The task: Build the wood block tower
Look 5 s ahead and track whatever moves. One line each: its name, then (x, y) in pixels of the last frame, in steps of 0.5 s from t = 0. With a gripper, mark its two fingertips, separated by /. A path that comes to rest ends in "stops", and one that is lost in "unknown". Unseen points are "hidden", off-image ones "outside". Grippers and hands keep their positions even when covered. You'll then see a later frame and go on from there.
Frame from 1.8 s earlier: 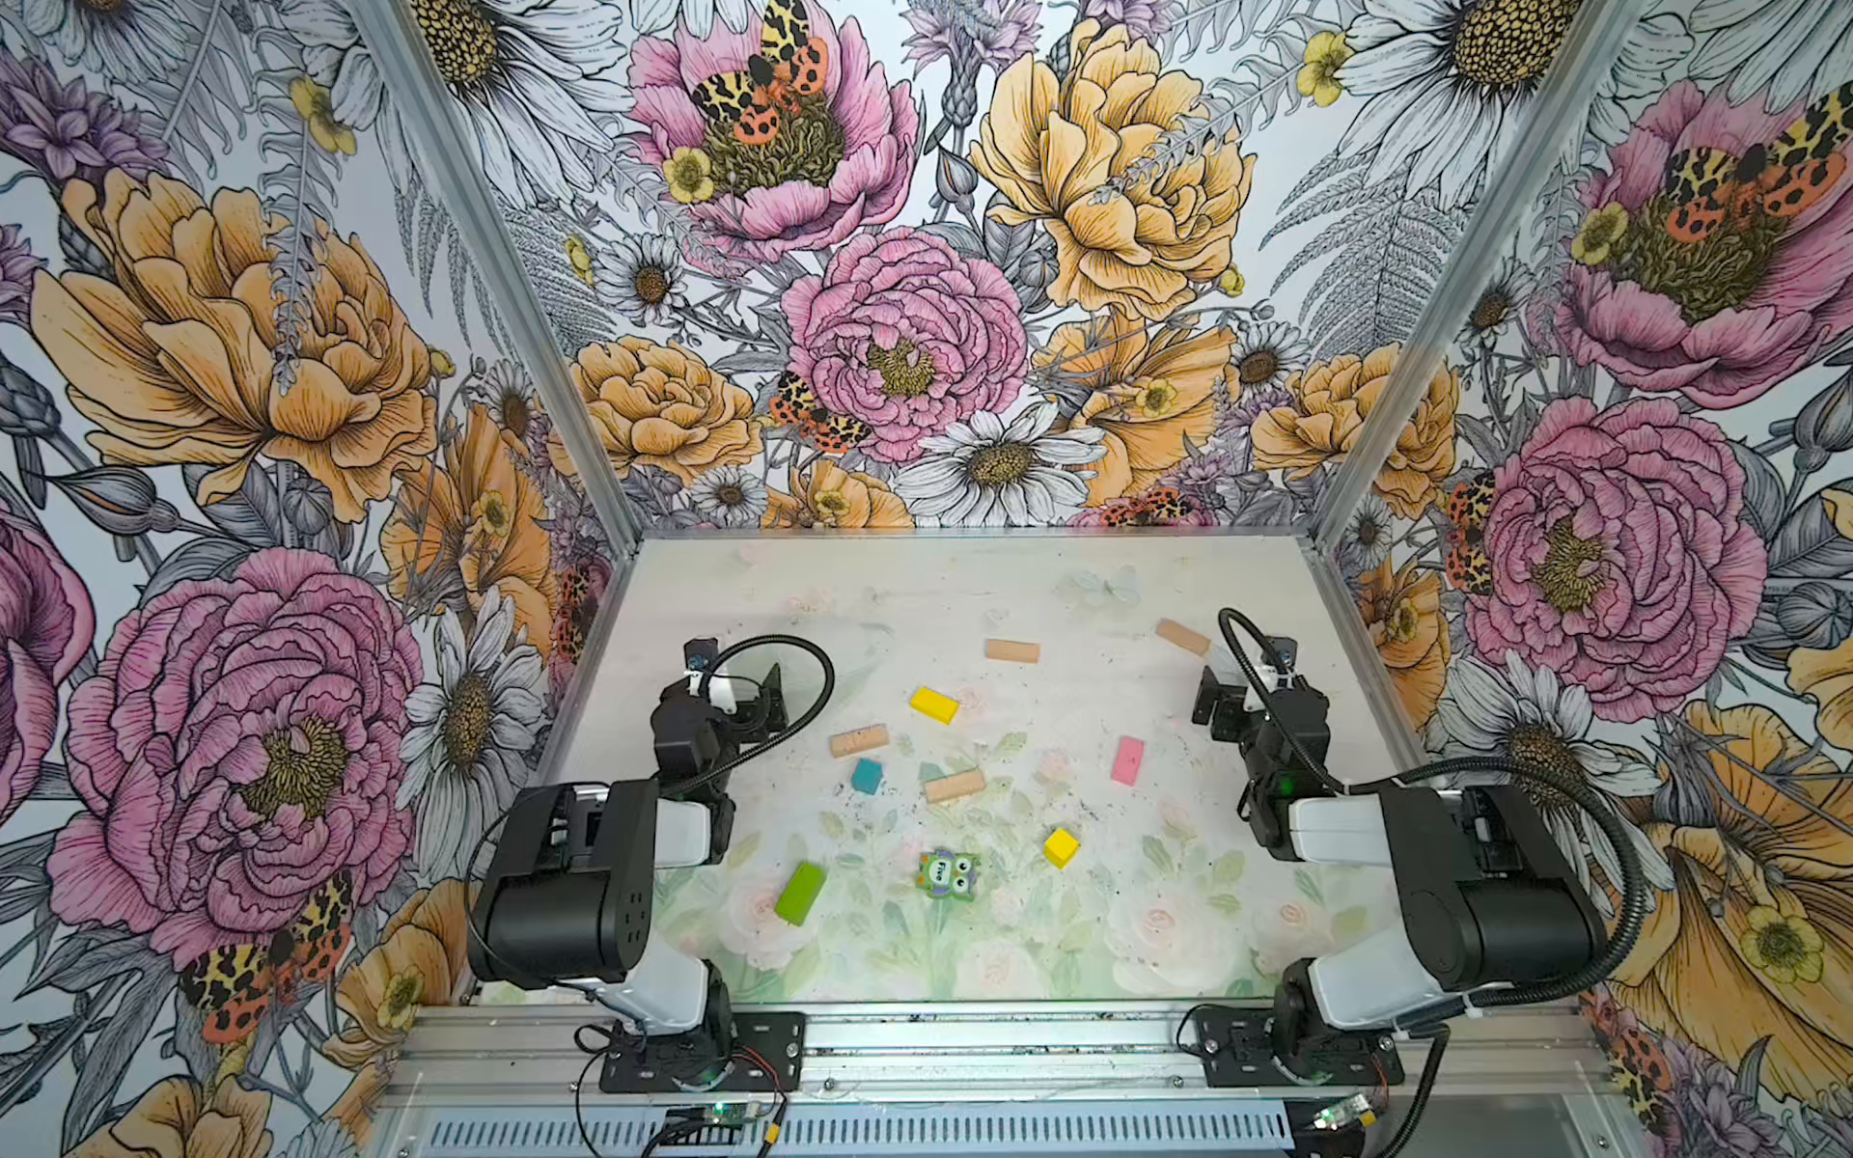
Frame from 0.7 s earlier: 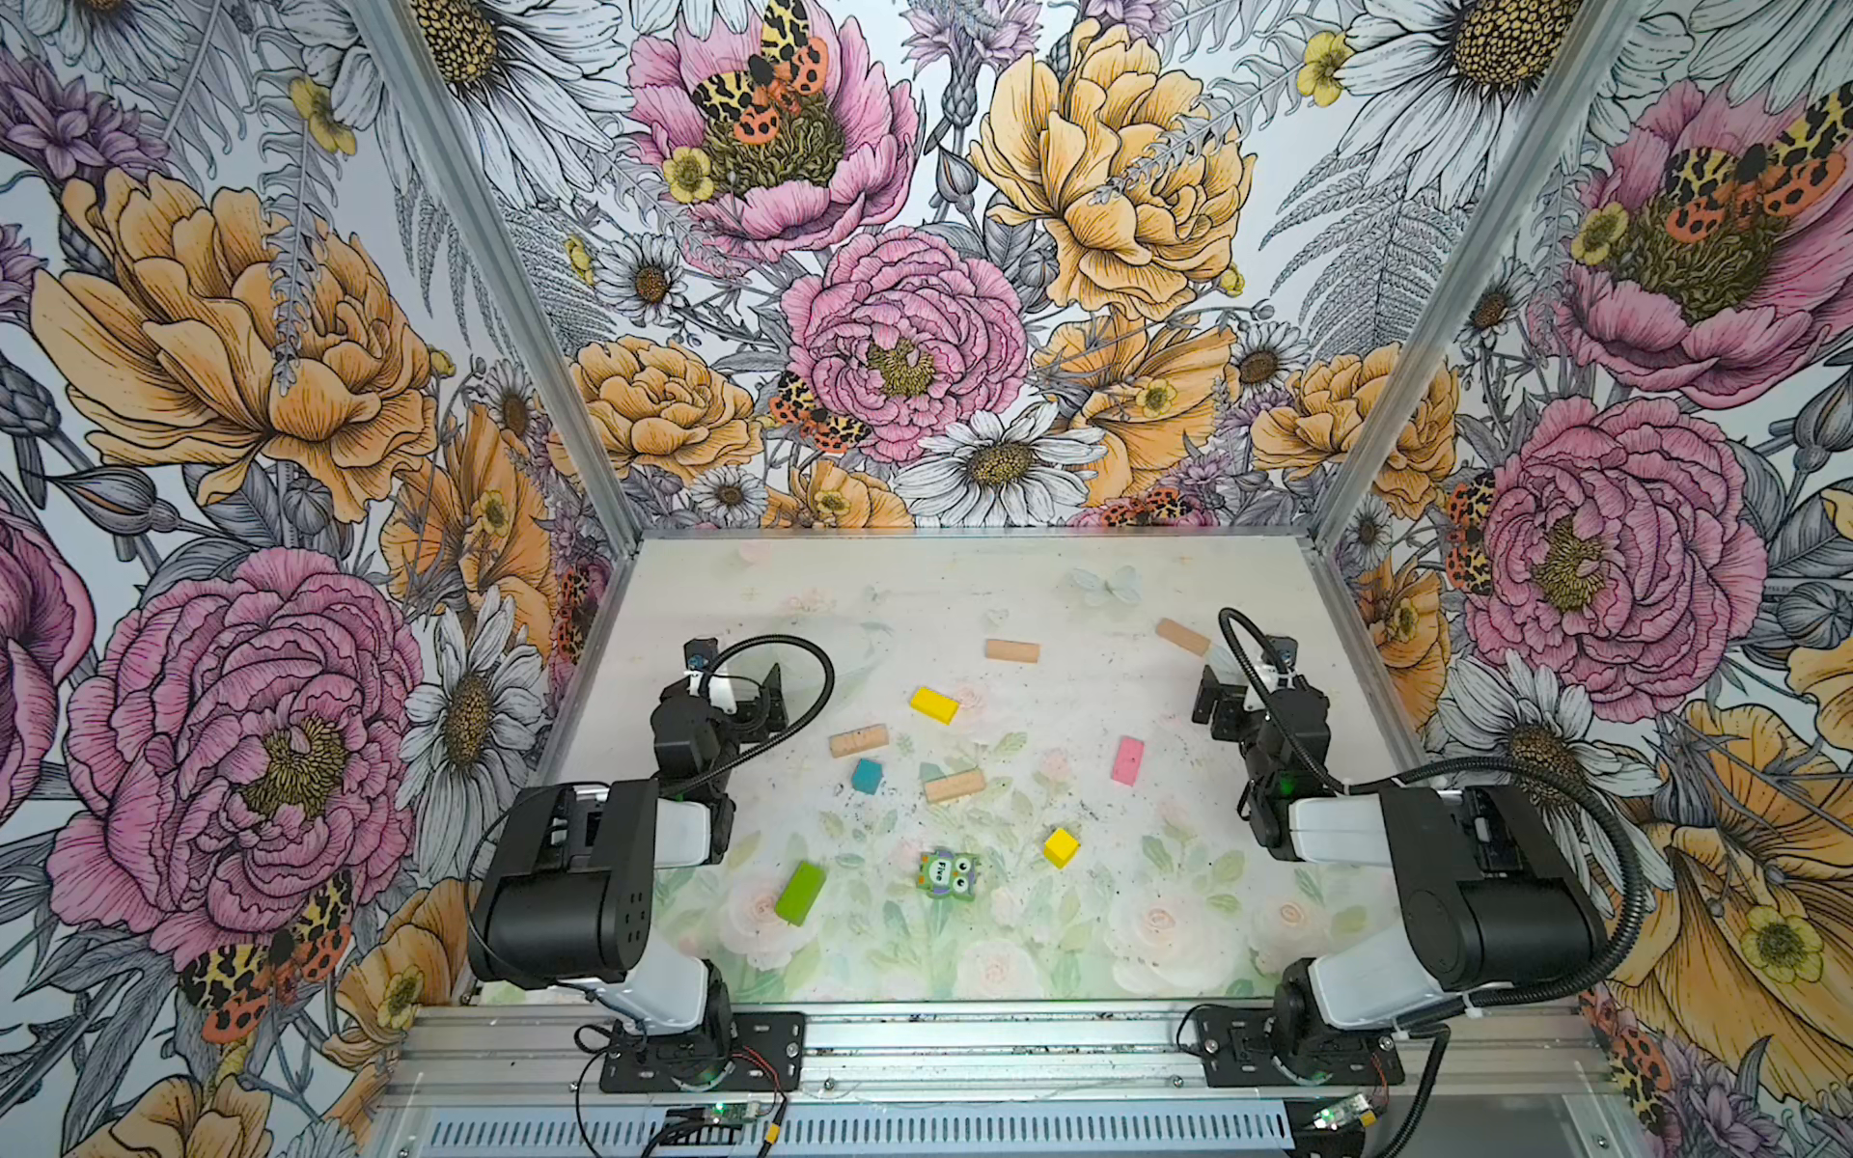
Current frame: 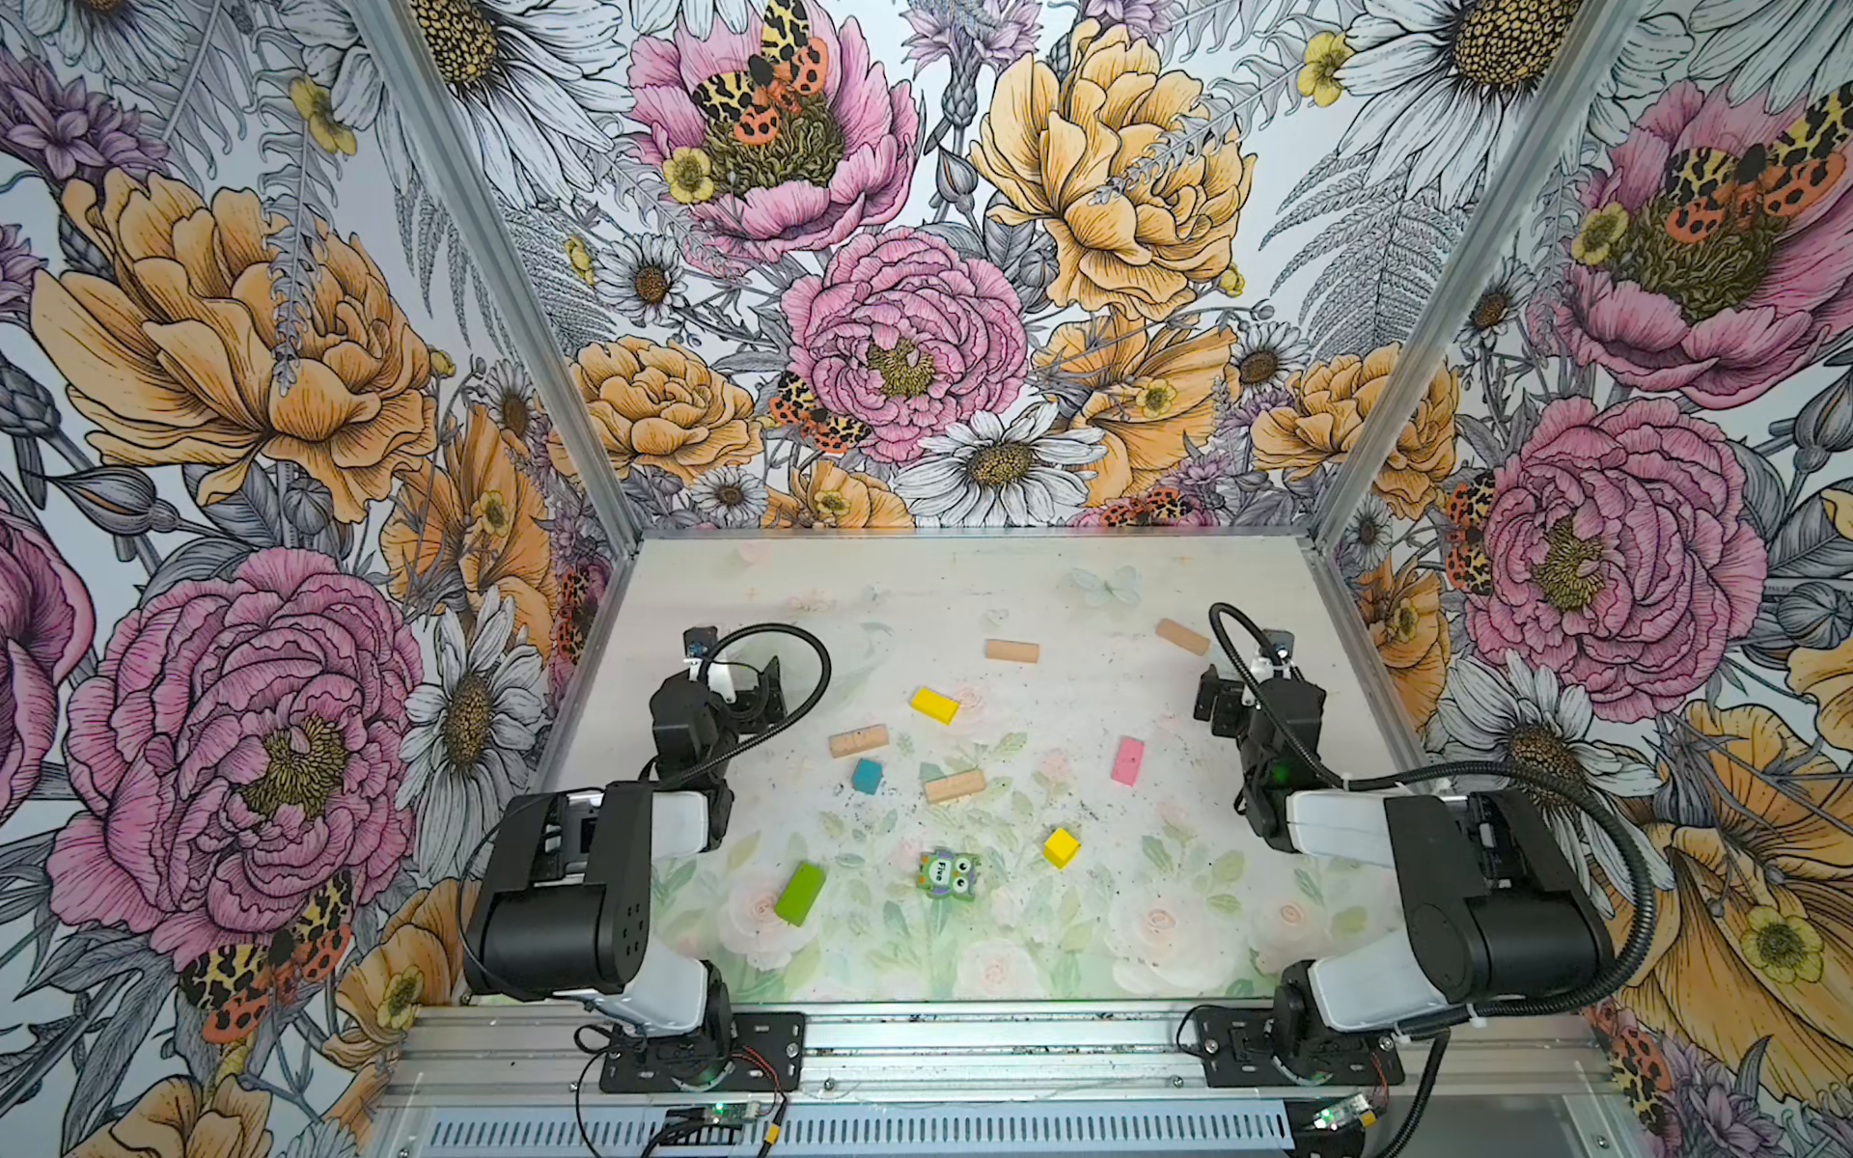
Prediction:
left gripper: (715, 666)/(776, 660) (741, 614)/(802, 608) (774, 660)/(837, 659) (808, 706)/(871, 709) (808, 710)/(873, 713) (808, 714)/(874, 717) (808, 717)/(874, 720) (805, 718)/(872, 721) (806, 719)/(873, 722) (815, 721)/(881, 724) (845, 721)/(912, 727)
right gripper: (1204, 675)/(1259, 680) (1164, 611)/(1213, 625) (1086, 620)/(1113, 641) (1007, 628)/(1013, 657) (996, 628)/(999, 658) (984, 628)/(984, 660) (984, 633)/(984, 660) (987, 639)/(987, 660) (1006, 648)/(1006, 670) (1036, 659)/(1036, 683) (1081, 667)/(1081, 691)

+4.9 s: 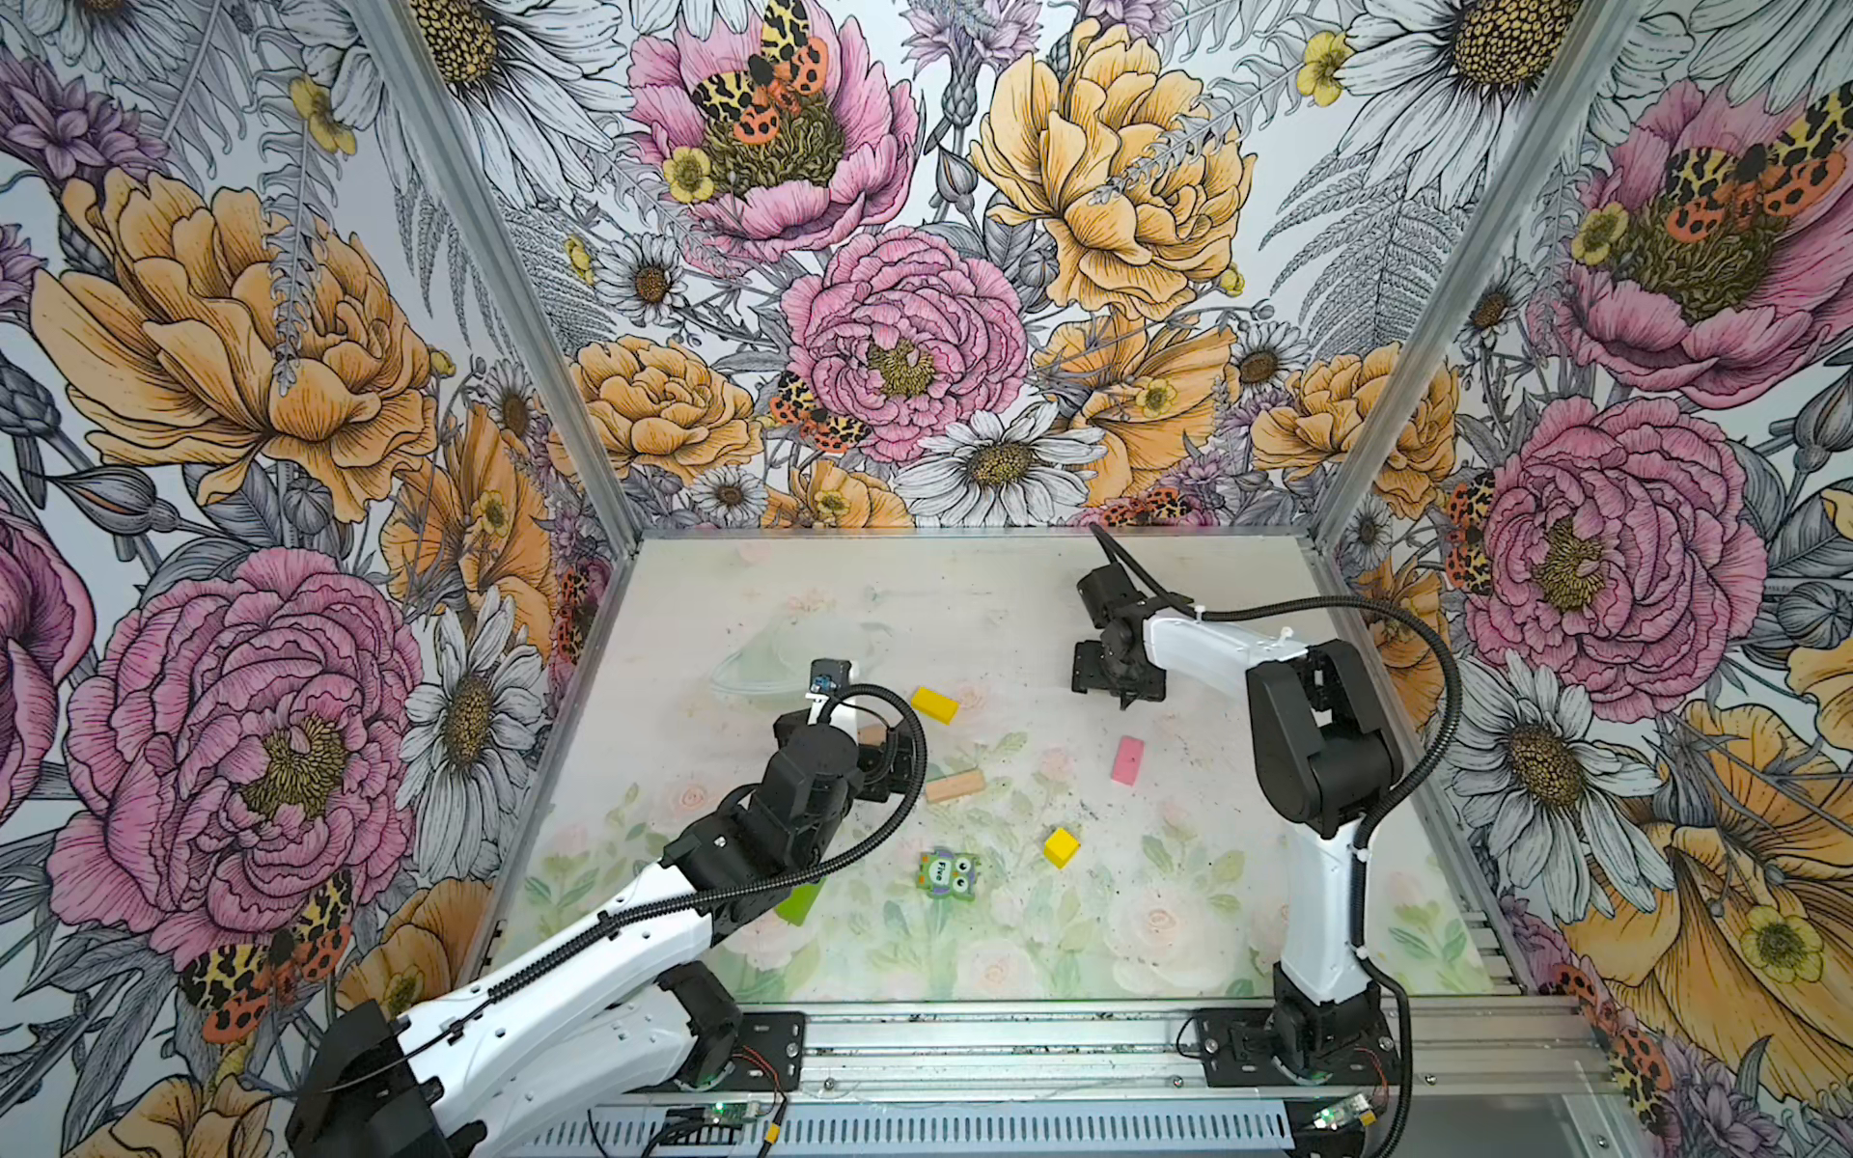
left gripper: (843, 721)/(909, 727) (857, 721)/(924, 729) (867, 717)/(933, 727) (875, 713)/(942, 724) (953, 712)/(1015, 734) (1024, 710)/(1081, 741) (1044, 704)/(1100, 739) (1042, 700)/(1099, 734) (1042, 698)/(1097, 732) (1041, 698)/(1097, 731) (1005, 709)/(1064, 736)
right gripper: (1080, 669)/(1080, 692) (1085, 659)/(1085, 689) (1103, 633)/(1100, 665) (1125, 602)/(1117, 634) (1159, 593)/(1145, 623) (1177, 591)/(1159, 620) (1168, 592)/(1150, 620) (1164, 595)/(1147, 623) (1164, 601)/(1148, 625) (1166, 606)/(1153, 627) (1153, 620)/(1143, 641)

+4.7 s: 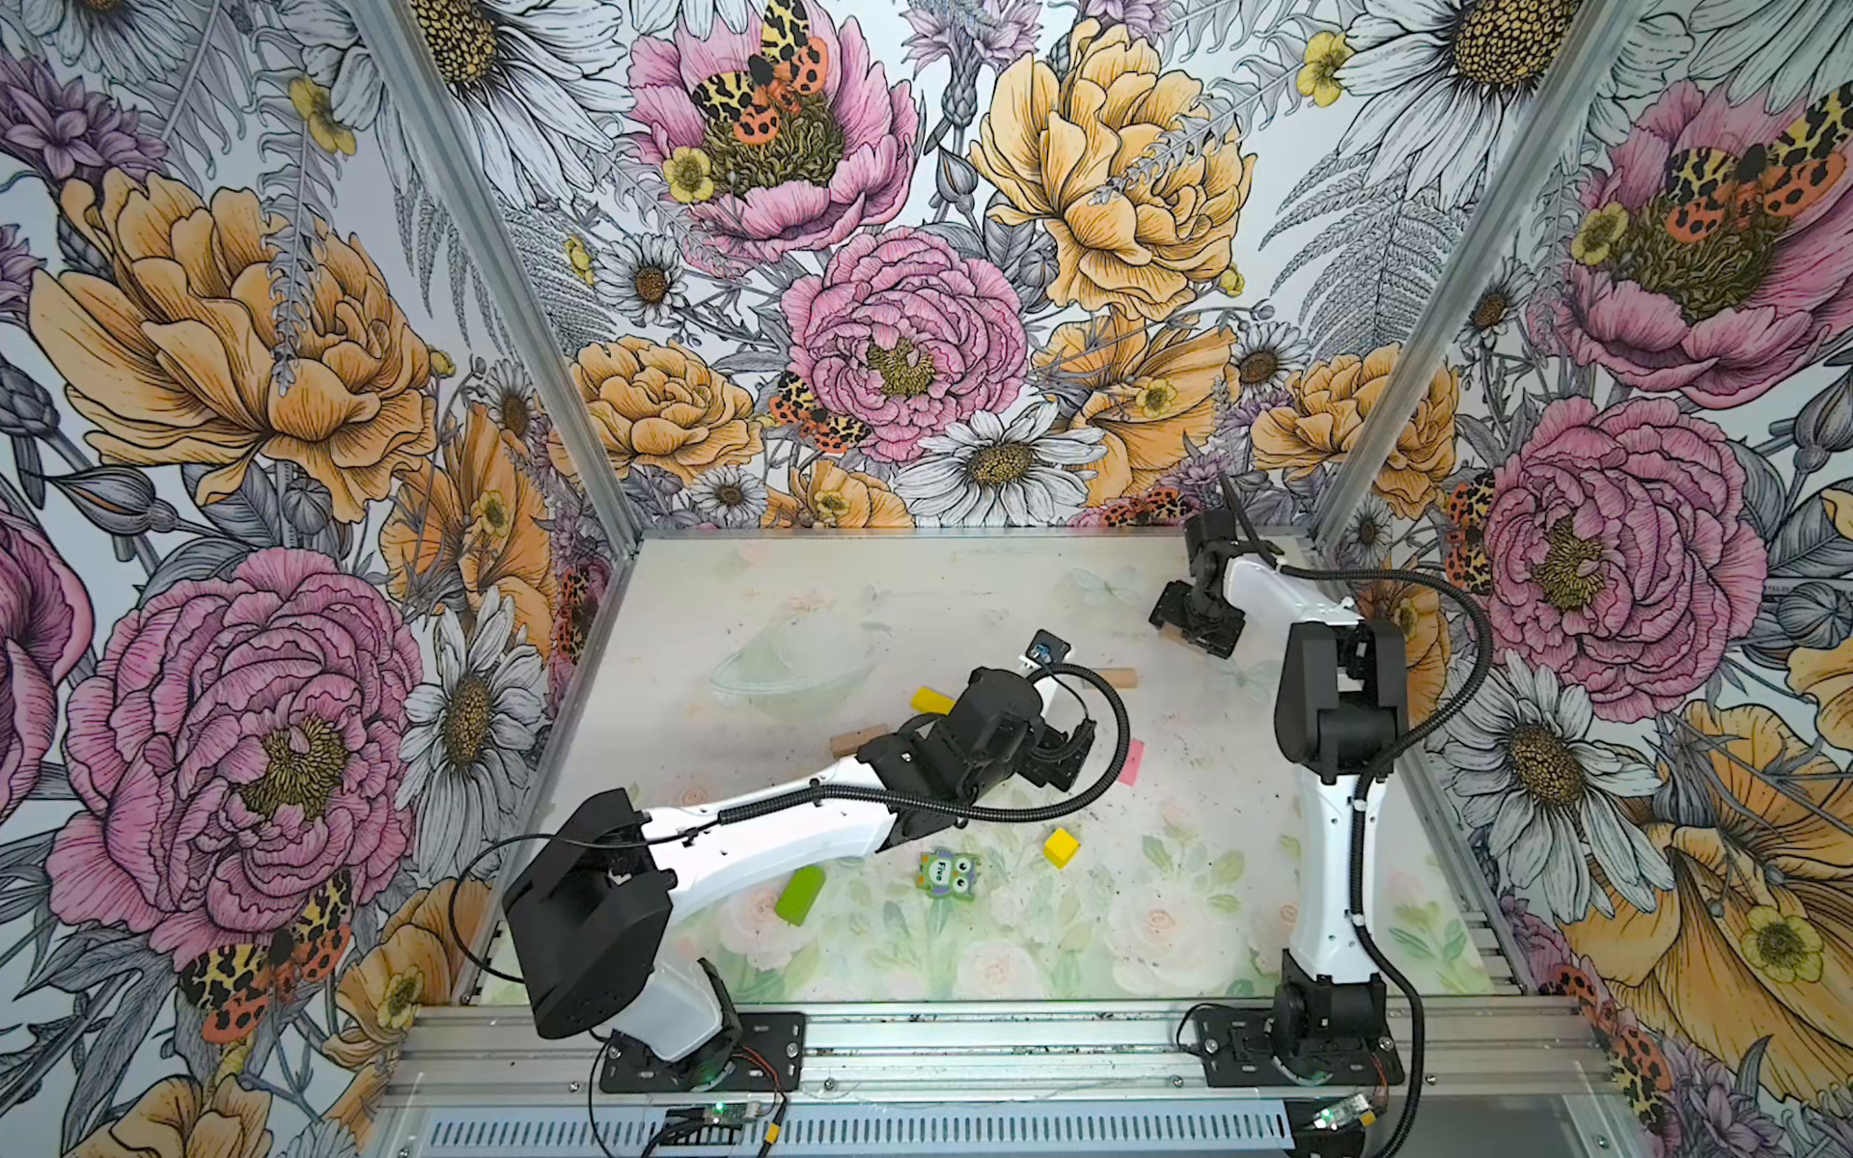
plain wooden block: (1181, 634) (1163, 655) (1144, 675) (1129, 693) (1126, 701) (1118, 701) (1113, 696) (1112, 695) (1110, 691) (1109, 689) hidden
left gripper: (1039, 698)/(1097, 730) (981, 716)/(1043, 741) (924, 735)/(988, 752) (875, 750)/(942, 761) stops
right gripper: (1167, 608)/(1155, 628) (1144, 629)/(1136, 650) (1121, 649)/(1116, 672) (1103, 668)/(1100, 691) (1100, 677)/(1097, 701) (1094, 680)/(1092, 703) (1086, 674)/(1083, 701) (1088, 670)/(1085, 701) (1100, 676)/(1099, 708) stops

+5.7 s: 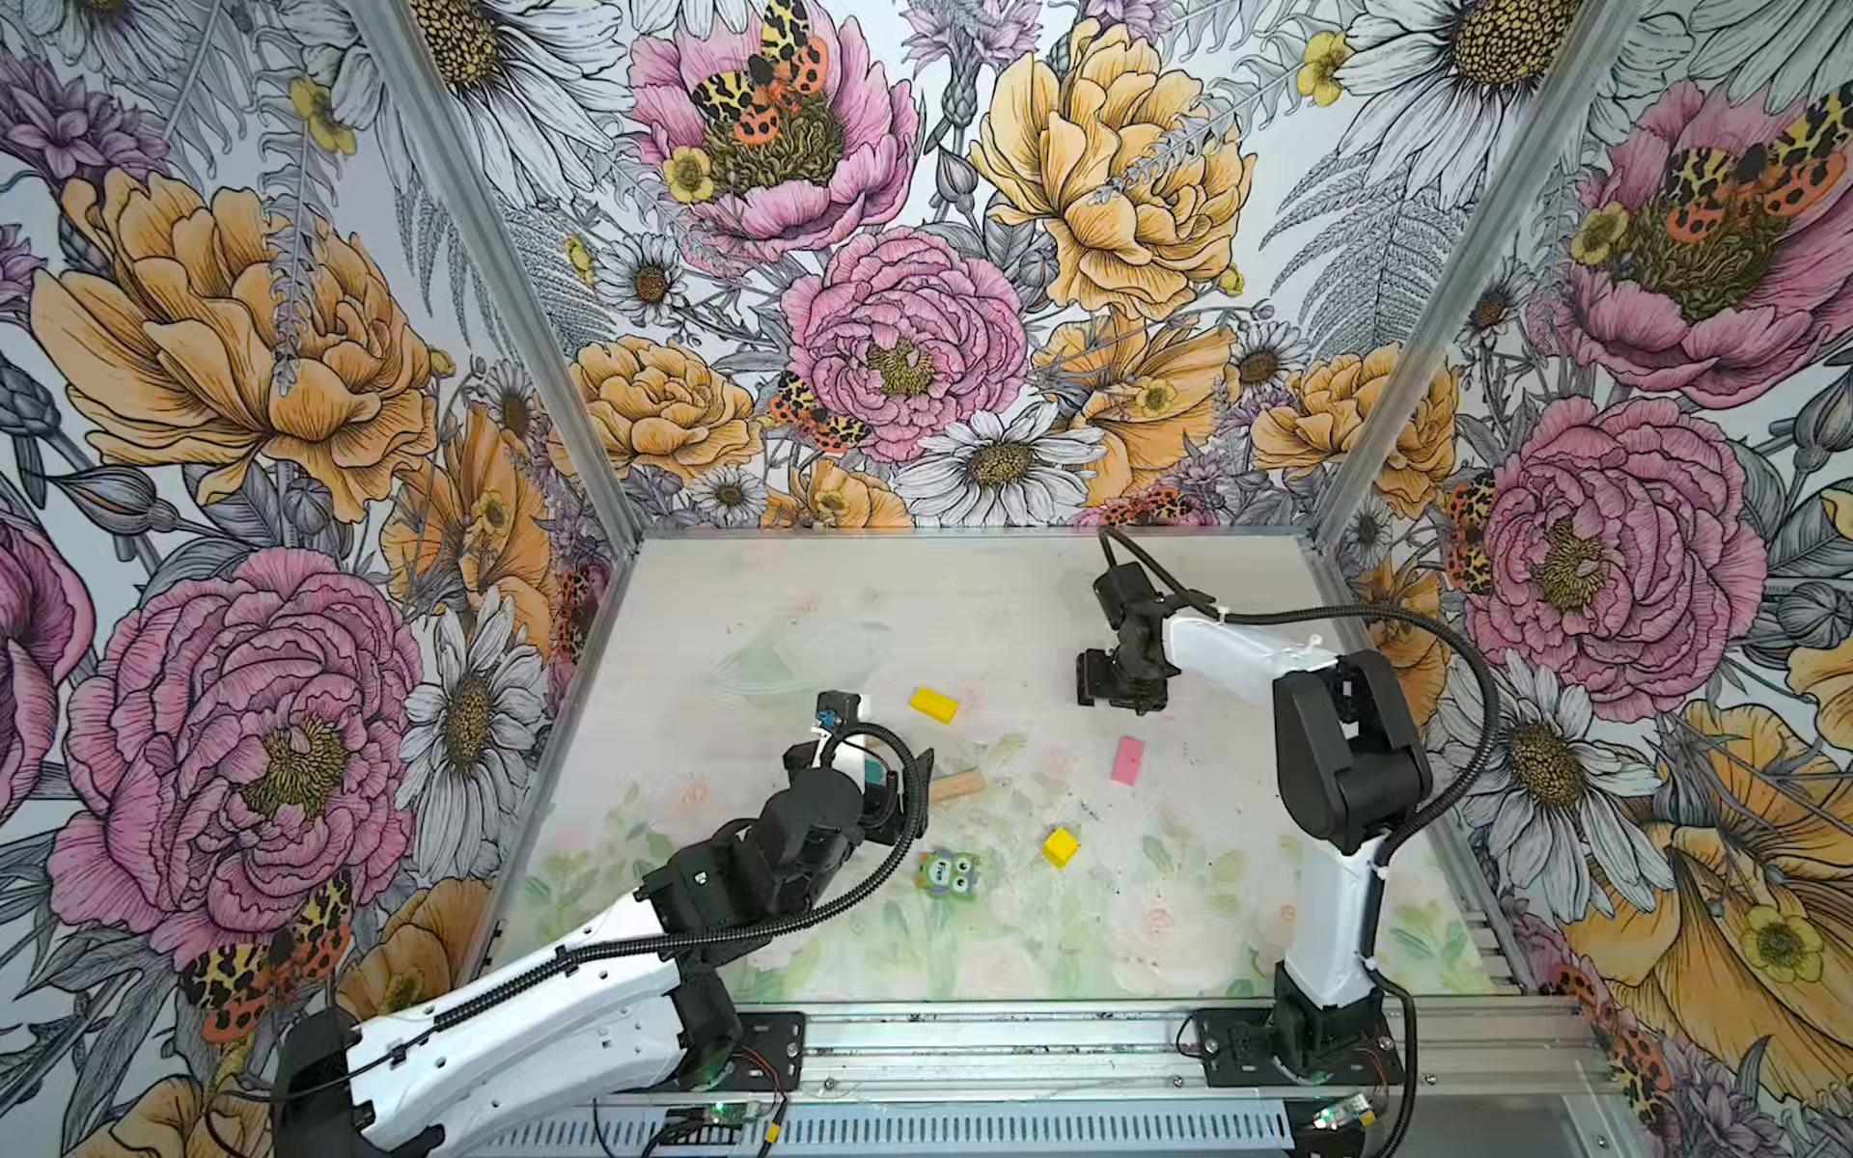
left gripper: (866, 741)/(932, 750) (822, 757)/(890, 766) (794, 767)/(861, 776) (790, 767)/(857, 776) (790, 767)/(857, 776) (788, 764)/(854, 773) stops
right gripper: (1086, 672)/(1083, 706) (1024, 685)/(1028, 721) (983, 727)/(998, 765) (955, 767)/(982, 805) (932, 779)/(961, 813) (935, 770)/(961, 802) (932, 779)/(950, 805) (944, 782)/(964, 811) (958, 773)/(982, 805) stops

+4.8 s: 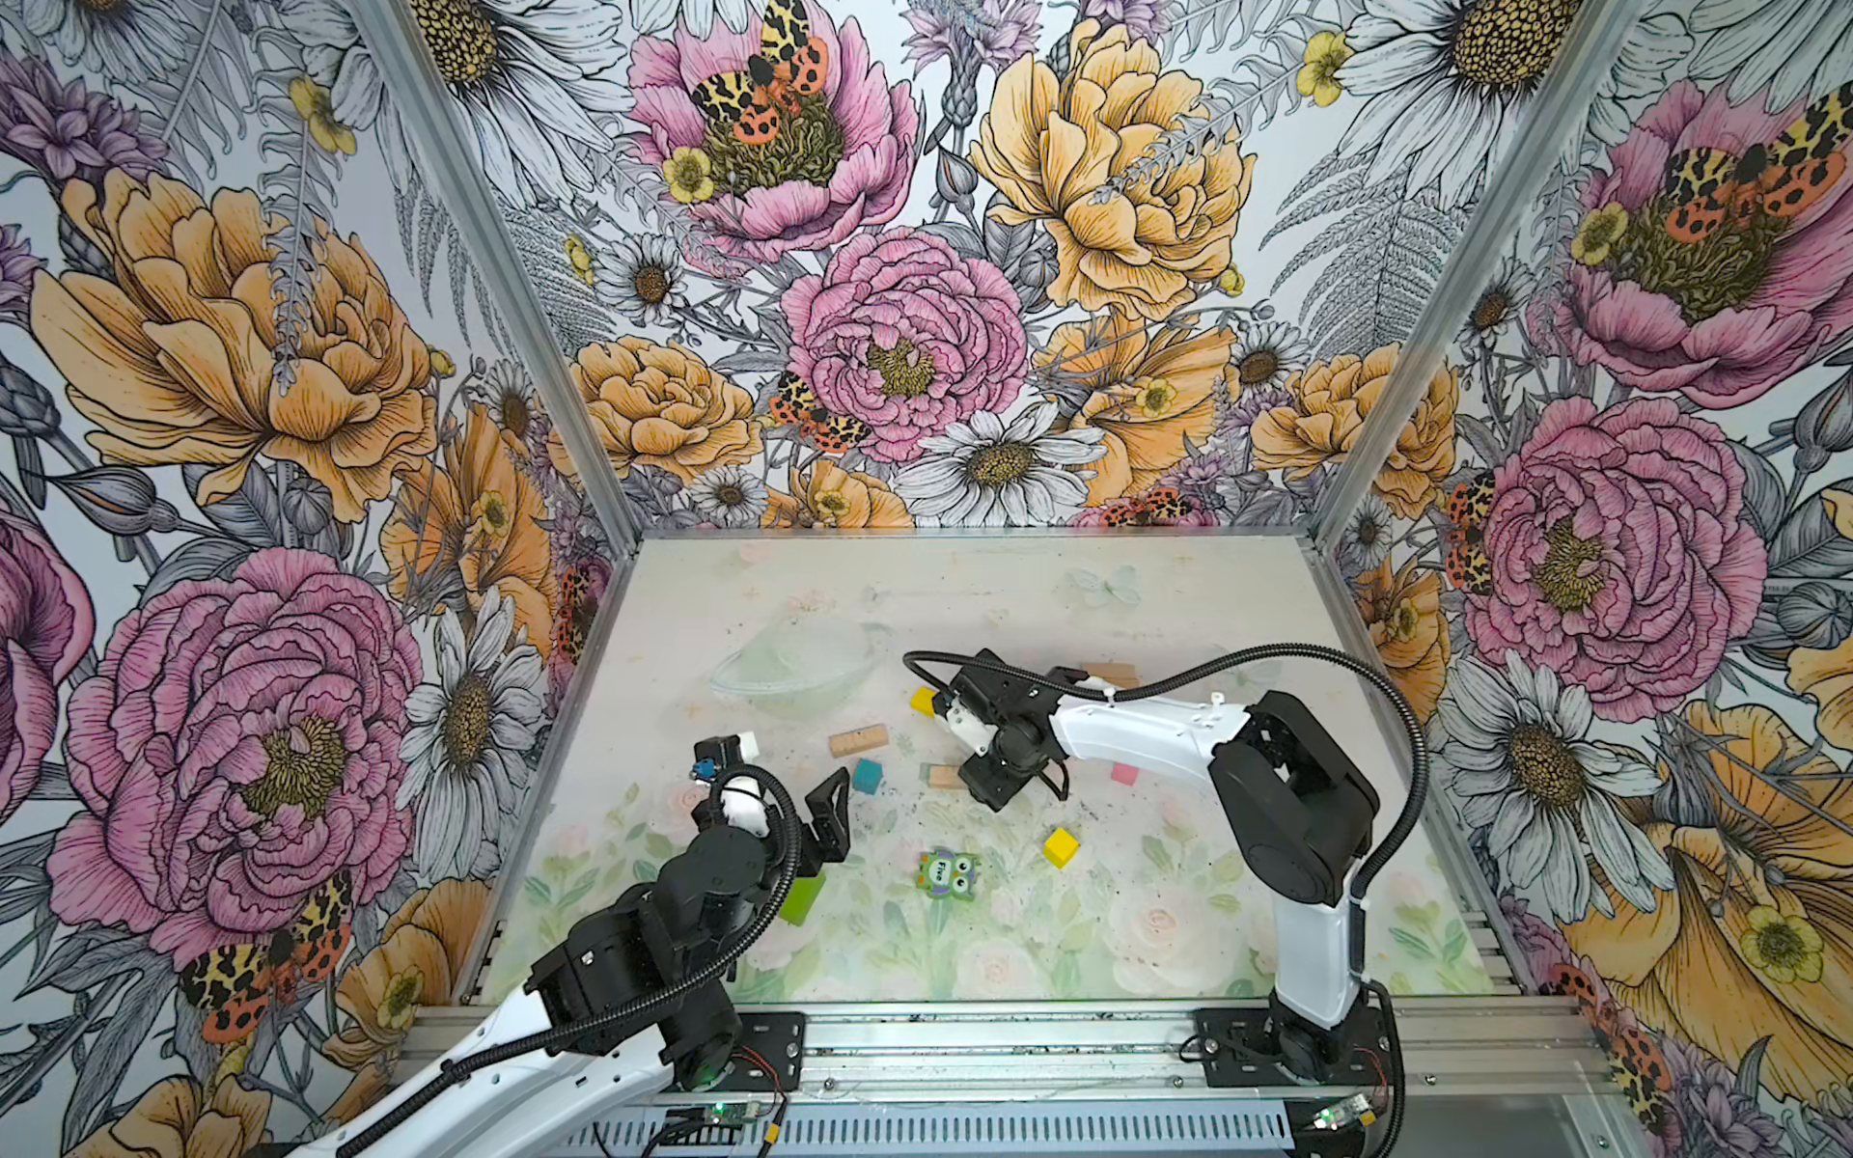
left gripper: (779, 761)/(845, 770) (776, 758)/(840, 764) (776, 758)/(840, 764) (776, 758)/(840, 764) (774, 758)/(838, 762) (773, 758)/(837, 761) (773, 758)/(837, 761) (773, 758)/(837, 761) (784, 757)/(847, 763) (810, 738)/(874, 747) (844, 709)/(907, 718)
right gripper: (967, 776)/(993, 811) (938, 770)/(964, 805) (938, 770)/(964, 805) (938, 770)/(964, 802) (938, 766)/(964, 798) (940, 767)/(963, 795) (945, 773)/(963, 796) (950, 771)/(968, 794) (965, 758)/(982, 782) (1008, 729)/(1026, 751) (1068, 690)/(1085, 709)

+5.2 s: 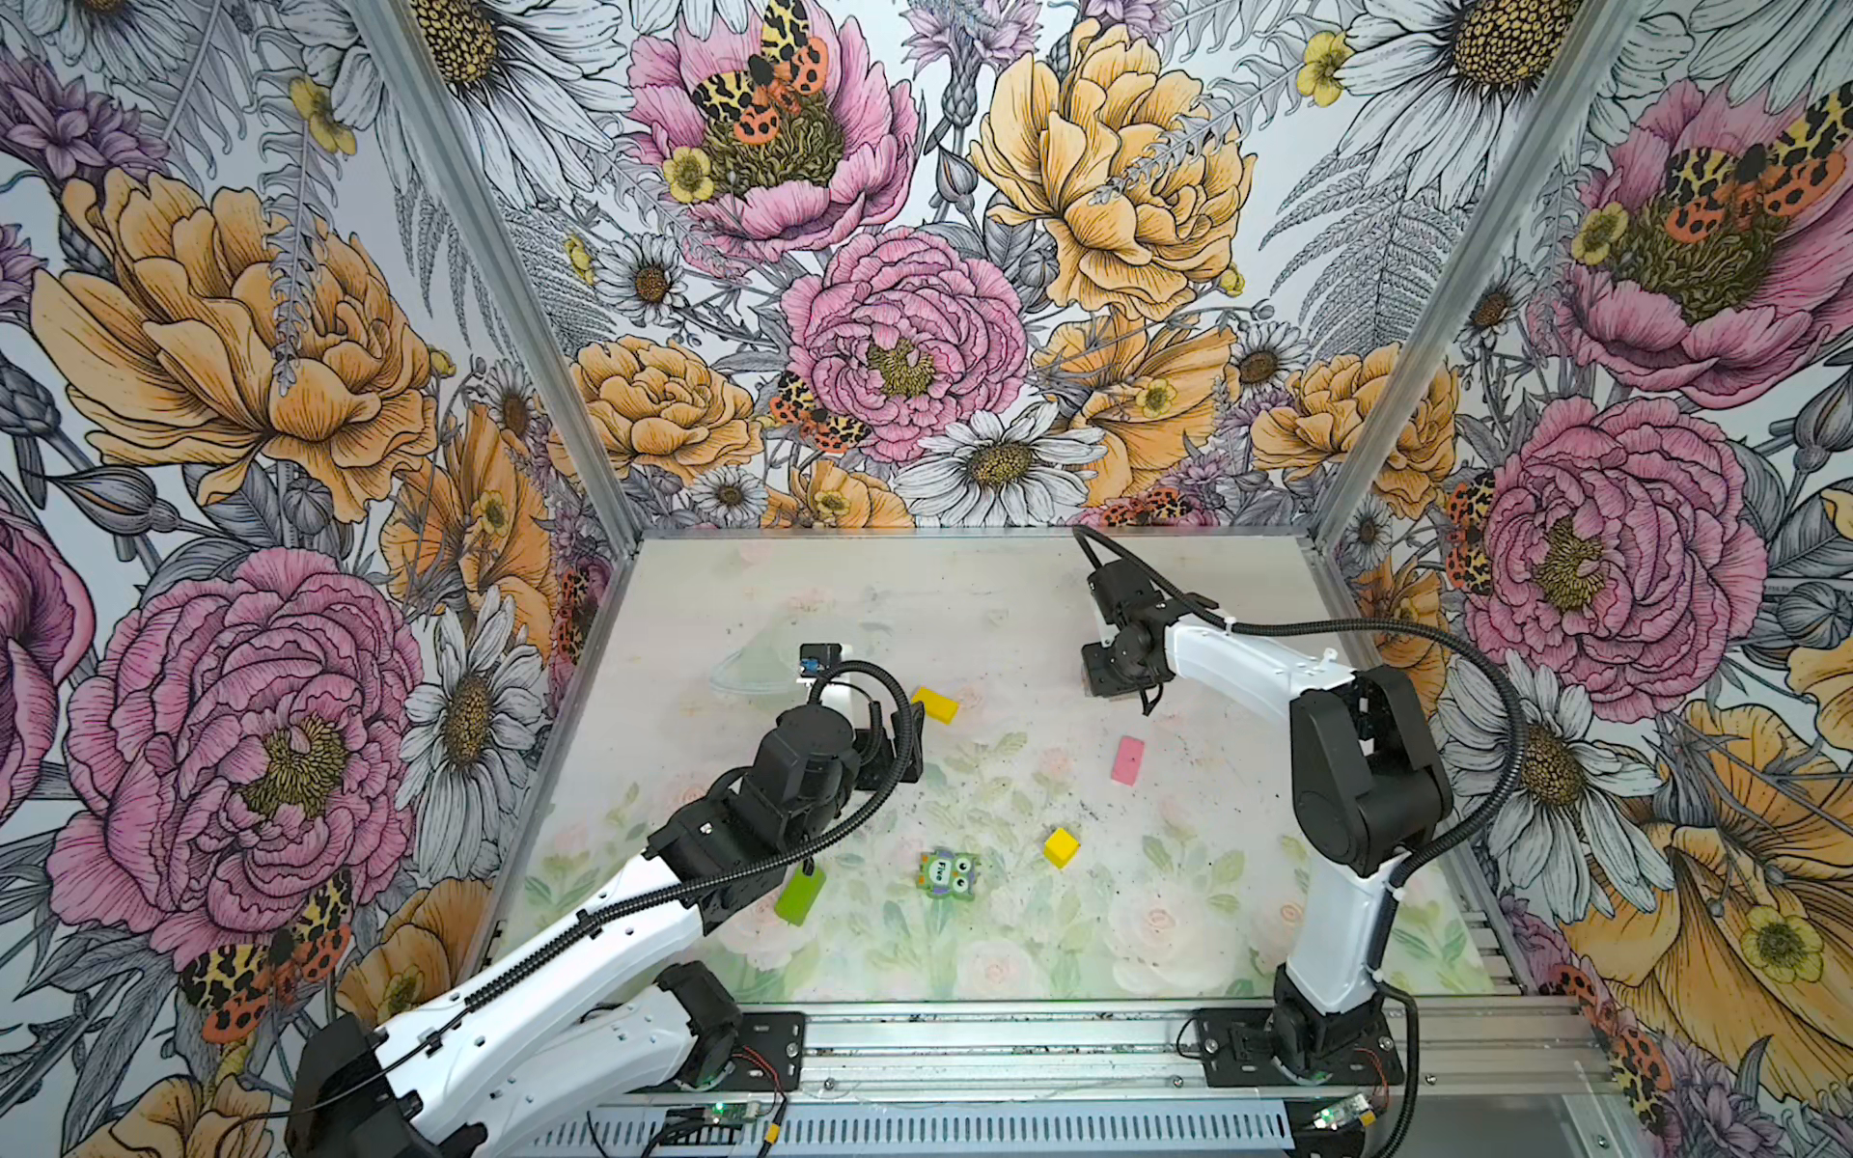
left gripper: (857, 698)/(921, 706) (857, 686)/(921, 694) (857, 683)/(921, 692) (857, 683)/(921, 692) (857, 683)/(921, 692) (851, 686)/(912, 695) (851, 710)/(888, 731) (866, 722)/(888, 749) stops
right gripper: (1092, 675)/(1109, 692) (1106, 679)/(1128, 685) (1109, 686)/(1132, 686) (1109, 686)/(1132, 686) (1106, 689)/(1138, 689) (1109, 663)/(1141, 663) (1121, 656)/(1150, 663) (1110, 669)/(1138, 681) stops

